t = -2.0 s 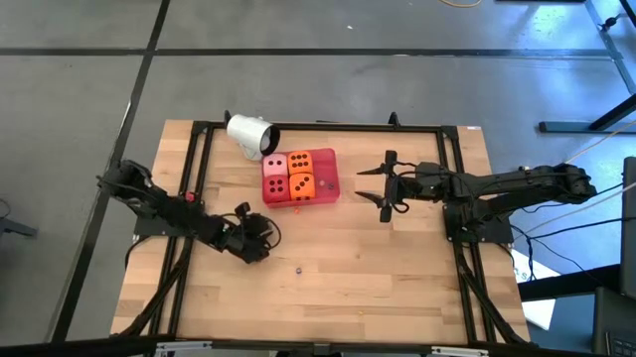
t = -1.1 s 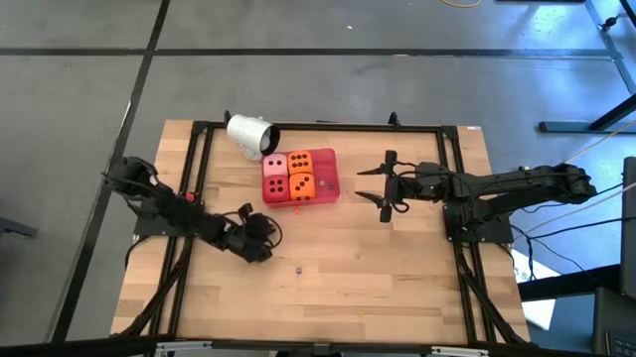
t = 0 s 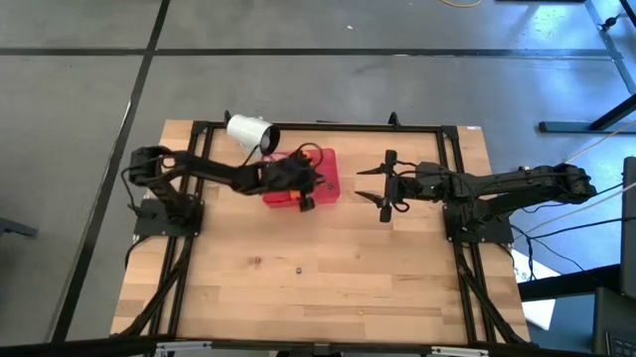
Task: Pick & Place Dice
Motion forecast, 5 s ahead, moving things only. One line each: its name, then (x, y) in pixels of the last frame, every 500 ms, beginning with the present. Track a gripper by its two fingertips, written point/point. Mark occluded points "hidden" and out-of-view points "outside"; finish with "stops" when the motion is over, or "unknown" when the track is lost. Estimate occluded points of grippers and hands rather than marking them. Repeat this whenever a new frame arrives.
robot's left gripper: (323, 175)/(324, 179) (327, 163)/(328, 167) (330, 166)/(331, 170) (319, 197)/(320, 201) (298, 210)/(301, 214) (294, 214)/(300, 219) (292, 209)/(303, 214) (294, 210)/(304, 214) (296, 210)/(303, 213) (298, 211)/(302, 213) (304, 212)/(307, 214)

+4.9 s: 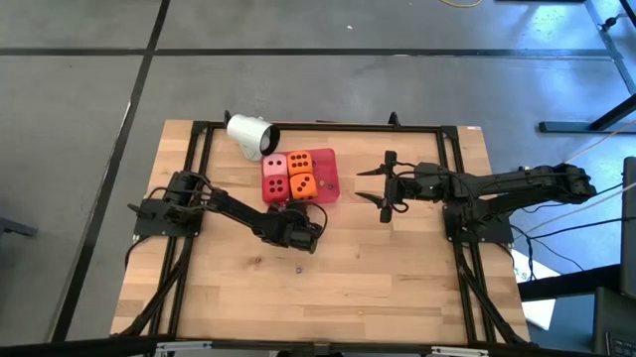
robot's left gripper: (304, 212)/(306, 213) (323, 213)/(326, 215) (331, 192)/(334, 195) (327, 172)/(329, 174) (324, 164)/(328, 168) (325, 164)/(328, 168) (315, 166)/(317, 171) (293, 196)/(295, 201) (290, 218)/(290, 224) stops
robot's right gripper: (355, 192)/(357, 175) (355, 192)/(357, 175) (355, 193)/(357, 175) (355, 192)/(357, 175) (355, 192)/(357, 175) (355, 192)/(357, 175) (355, 193)/(357, 175) (355, 193)/(357, 176) (359, 247)/(352, 231) (368, 310)/(356, 296) (365, 326)/(351, 314)

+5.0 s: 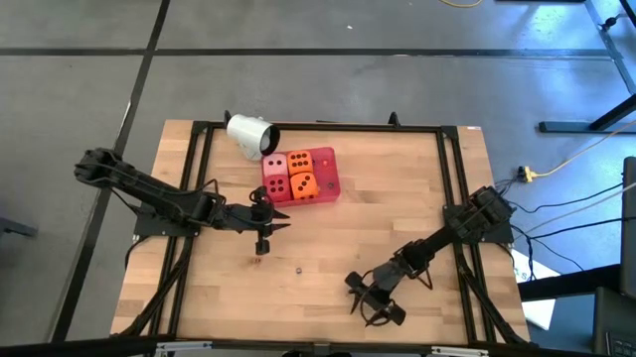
robot's right gripper: (365, 326)/(351, 314) (363, 318)/(351, 305) (359, 312)/(352, 305) (357, 312)/(351, 305) (355, 309)/(351, 306) (339, 287)/(337, 284) (329, 192)/(329, 188) (323, 179)/(323, 175) (322, 175)/(322, 170) (323, 181)/(322, 174) (320, 186)/(320, 176)

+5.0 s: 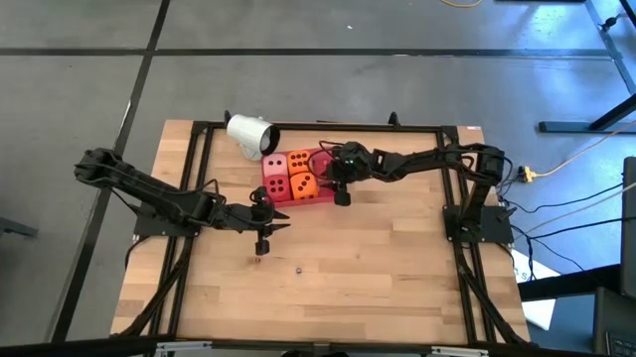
robot's left gripper: (290, 219)/(290, 225) (290, 219)/(290, 225) (290, 219)/(290, 225) (287, 219)/(288, 225) (276, 225)/(277, 231) stops
robot's right gripper: (320, 186)/(320, 176) (319, 192)/(317, 182) (317, 187)/(316, 178) (304, 197)/(303, 189) (311, 254)/(307, 247) (304, 274)/(300, 267) (295, 275)/(292, 268) (299, 276)/(296, 269) (301, 275)/(298, 268) (299, 268)/(297, 264) (312, 199)/(312, 195)

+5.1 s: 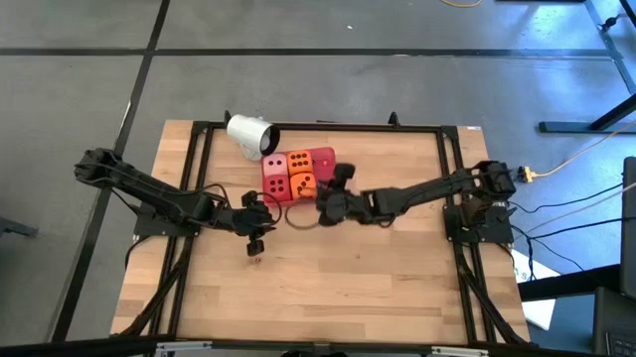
robot's left gripper: (276, 223)/(276, 229) (276, 224)/(276, 229) (276, 224)/(276, 229) (276, 224)/(276, 229) (276, 224)/(276, 229) (276, 224)/(276, 229) (276, 224)/(276, 229) (276, 224)/(276, 229) (276, 224)/(276, 229) (276, 224)/(276, 229) (270, 242)/(270, 247)
robot's right gripper: (317, 186)/(319, 182) (323, 185)/(324, 181) (323, 188)/(326, 177) (323, 184)/(325, 179) (320, 186)/(323, 178) (313, 191)/(315, 181) (315, 198)/(311, 188) (313, 194)/(308, 185) (311, 195)/(306, 187) (310, 190)/(306, 181) (322, 212)/(319, 202)

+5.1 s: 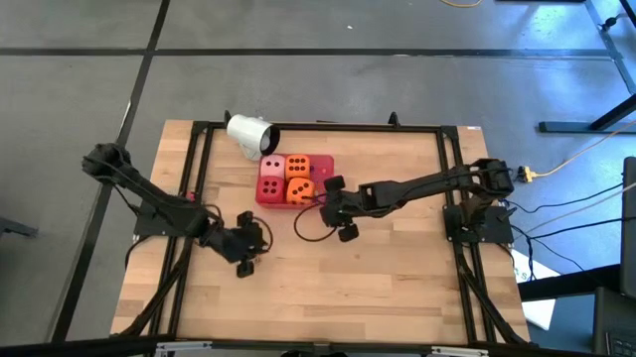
robot's left gripper: (269, 245)/(269, 251) (260, 259)/(260, 264) (254, 256)/(255, 261) (239, 244)/(242, 248) (234, 245)/(239, 253) (225, 251)/(231, 260) (233, 254)/(237, 264) (232, 266)/(235, 277) (235, 272)/(236, 283) (237, 274)/(238, 285) (240, 274)/(241, 284)

